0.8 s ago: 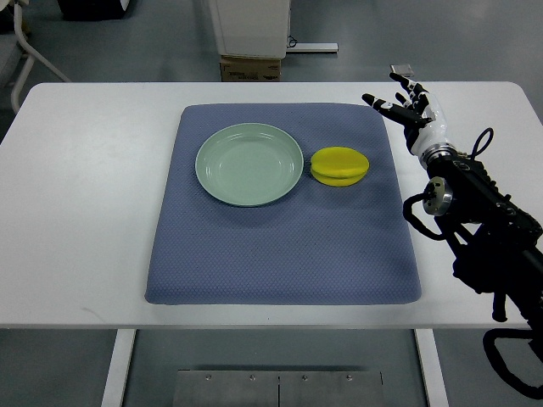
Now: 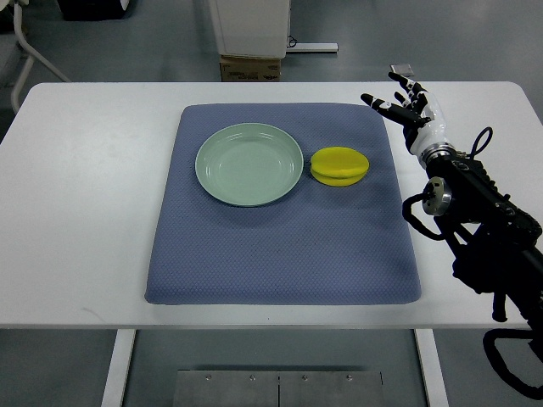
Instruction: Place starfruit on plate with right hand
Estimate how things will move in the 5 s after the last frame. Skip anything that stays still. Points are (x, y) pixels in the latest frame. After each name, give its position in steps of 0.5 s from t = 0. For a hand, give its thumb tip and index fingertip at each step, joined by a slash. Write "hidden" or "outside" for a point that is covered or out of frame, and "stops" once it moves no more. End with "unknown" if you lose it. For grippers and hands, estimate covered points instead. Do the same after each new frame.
yellow starfruit: (339, 166) (339, 166) (339, 166) (339, 166) (339, 166) (339, 166) (339, 166) (339, 166) (339, 166) (339, 166) (339, 144)
five-fingered robot hand: (361, 97)/(389, 74) (358, 96)/(385, 72) (351, 96)/(377, 72) (327, 104)/(351, 73) (313, 118)/(330, 75) (309, 147)/(313, 98) (309, 173)/(302, 123) (318, 184)/(309, 137) (326, 187)/(317, 142) (327, 184)/(319, 146) (324, 158)/(320, 123)

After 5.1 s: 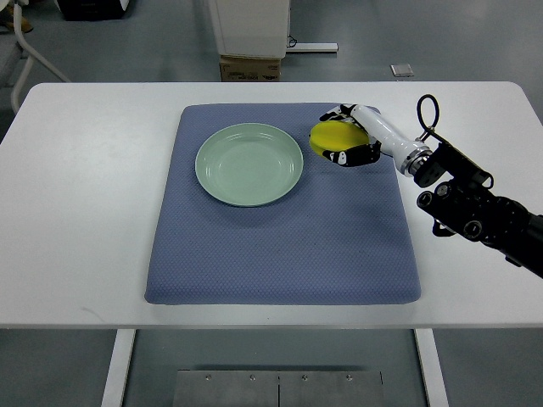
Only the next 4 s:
yellow starfruit: (339, 140) (283, 108) (267, 132) (261, 158) (267, 174) stops
five-fingered robot hand: (324, 153)/(320, 119) (268, 123)/(264, 84) (252, 147)/(245, 109) (248, 173)/(239, 137) (256, 189)/(246, 151) (259, 175)/(251, 129) (278, 128)/(286, 83) (318, 93)/(341, 59) (345, 97)/(371, 71)

